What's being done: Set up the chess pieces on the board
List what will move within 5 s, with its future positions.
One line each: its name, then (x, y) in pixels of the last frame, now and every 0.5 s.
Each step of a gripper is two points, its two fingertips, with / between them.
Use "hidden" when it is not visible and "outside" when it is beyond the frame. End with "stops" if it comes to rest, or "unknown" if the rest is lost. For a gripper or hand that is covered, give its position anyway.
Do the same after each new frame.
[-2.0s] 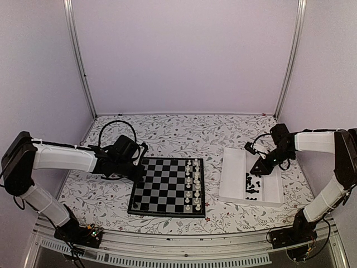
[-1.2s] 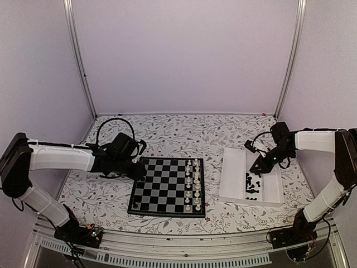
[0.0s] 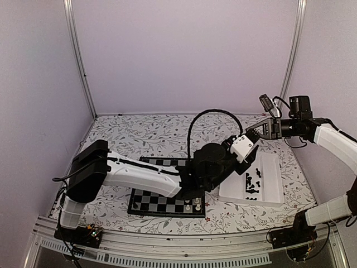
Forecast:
black chess piece: hidden hidden hidden (196, 141) (168, 163) (141, 186) (137, 192) (137, 195) stops
robot's left gripper: (245, 135)/(256, 146) (246, 133)/(256, 141) (247, 133)/(250, 136) (226, 133)/(227, 134) (170, 165)/(171, 165) (143, 190)/(144, 191) (134, 194)/(135, 195) (135, 193)/(136, 194) (135, 195)/(136, 195) (134, 197)/(135, 198) (132, 197)/(138, 201)
robot's right gripper: (248, 131)/(247, 131) (249, 131)/(248, 131) (249, 131)/(248, 132) (255, 118)/(255, 116) (251, 140)/(254, 136) (251, 144)/(254, 138) (251, 145)/(253, 138) (250, 146)/(253, 139) stops

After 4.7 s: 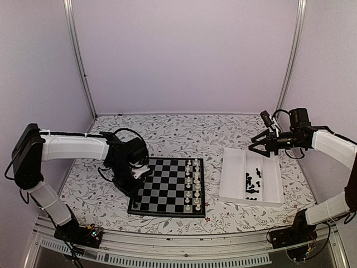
black chess pawn: (252, 186) (252, 186) (252, 186) (252, 186) (252, 186) (252, 186) (252, 186) (253, 186) (253, 186) (255, 186) (259, 187)
robot's left gripper: (134, 198)/(136, 199) (131, 194)/(138, 198) (162, 161)/(170, 168) (178, 155)/(186, 162) (179, 156)/(187, 163) (178, 158)/(186, 165) (178, 159)/(185, 166) (178, 160)/(186, 167) stops
robot's right gripper: (250, 148)/(253, 141) (250, 148)/(253, 141) (258, 160)/(262, 151) (257, 171)/(261, 165) (253, 176)/(256, 171) (253, 177)/(257, 172) (257, 176)/(260, 170) (254, 179)/(257, 174) (257, 181)/(260, 175) (259, 183)/(262, 177) (262, 187)/(265, 182)

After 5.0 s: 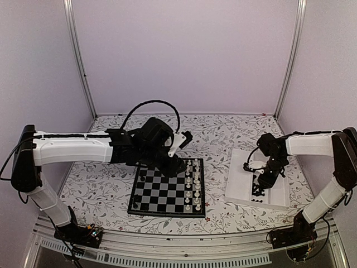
black chess pawn: (261, 186) (260, 184) (253, 172) (246, 165) (241, 166) (241, 167) (233, 166) (191, 151) (155, 157) (152, 161) (152, 161)
black chess pawn: (259, 187) (259, 185) (256, 175) (250, 169) (245, 170) (244, 170) (243, 170) (240, 169) stops
robot's left gripper: (178, 162)/(186, 169) (178, 163)/(186, 170) (188, 160)/(196, 166) (218, 161)/(224, 164) (233, 160)/(239, 161) (241, 165)/(244, 165) (241, 166)/(241, 166) (193, 146)/(194, 146) (153, 155)/(154, 155) (152, 159)/(153, 159) (152, 158)/(154, 159)
robot's right gripper: (262, 187)/(265, 183) (264, 185)/(265, 183) (265, 173)/(266, 172) (248, 169)/(249, 168) (245, 173)/(245, 171) (245, 173)/(245, 172) (245, 173)/(245, 172) (241, 172)/(241, 171) stops

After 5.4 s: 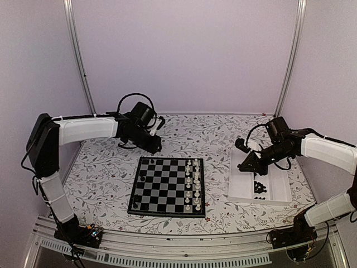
black chess pawn: (240, 166) (232, 156) (228, 157) (224, 157) (224, 158) (225, 160) (226, 159) (226, 158) (225, 154) (226, 146) (226, 143)
robot's left gripper: (155, 147)/(161, 150) (196, 150)/(201, 152) (210, 156)/(214, 156) (221, 159)/(224, 160) (223, 161)/(225, 161) (224, 161)/(226, 160) (224, 159)/(226, 159) (224, 158)/(225, 158) (221, 153)/(223, 153) (222, 145)/(223, 145) (224, 146)/(225, 146)
robot's right gripper: (240, 169)/(241, 168) (227, 157)/(227, 156) (225, 159)/(224, 157) (224, 160)/(224, 158) (225, 161)/(225, 160) (226, 161)/(226, 160) (226, 161)/(226, 160) (227, 162)/(227, 158) (240, 127)/(240, 121) (233, 141)/(231, 142) (232, 143)/(229, 144)

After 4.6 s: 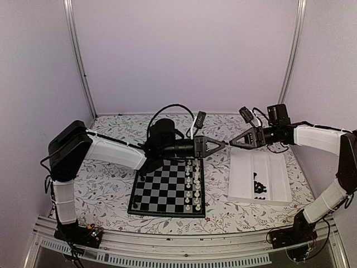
black chess pawn: (226, 143) (226, 143) (228, 142) hidden hidden hidden hidden hidden (148, 197) stops
robot's left gripper: (222, 145)/(223, 145) (224, 146)/(225, 146) (226, 144)/(227, 144) (194, 131)/(200, 132) (125, 125)/(136, 128) (109, 122)/(122, 124) (108, 121)/(120, 122) (108, 121)/(120, 122) (108, 121)/(120, 122) (122, 125)/(132, 128) (153, 175)/(153, 175)
robot's right gripper: (233, 142)/(231, 143) (232, 143)/(229, 145) (230, 143)/(229, 144) (213, 136)/(213, 135) (182, 162)/(183, 161) (162, 185)/(162, 184) (152, 195)/(151, 194) (147, 198)/(147, 195) (148, 200)/(146, 194) (160, 182)/(158, 169) (238, 147)/(242, 139)

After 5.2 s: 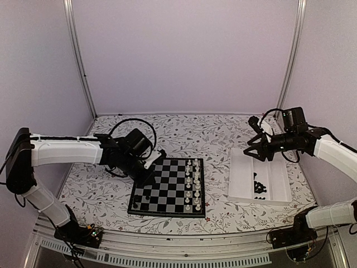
robot's left gripper: (154, 184)/(154, 184) (155, 193)/(155, 193) (152, 197)/(152, 197) (153, 195)/(154, 196) (156, 209)/(156, 209) (152, 213)/(152, 213) (150, 212)/(150, 212) (149, 211)/(149, 211) (148, 210)/(148, 210) (180, 158)/(185, 165) (180, 128)/(197, 147)
robot's right gripper: (244, 152)/(248, 144) (242, 149)/(246, 141) (242, 150)/(245, 141) (242, 150)/(245, 141) (241, 151)/(245, 142) (241, 151)/(245, 142) (241, 151)/(245, 142) (241, 151)/(245, 142) (241, 151)/(245, 142) (249, 145)/(255, 136) (258, 166)/(262, 160)

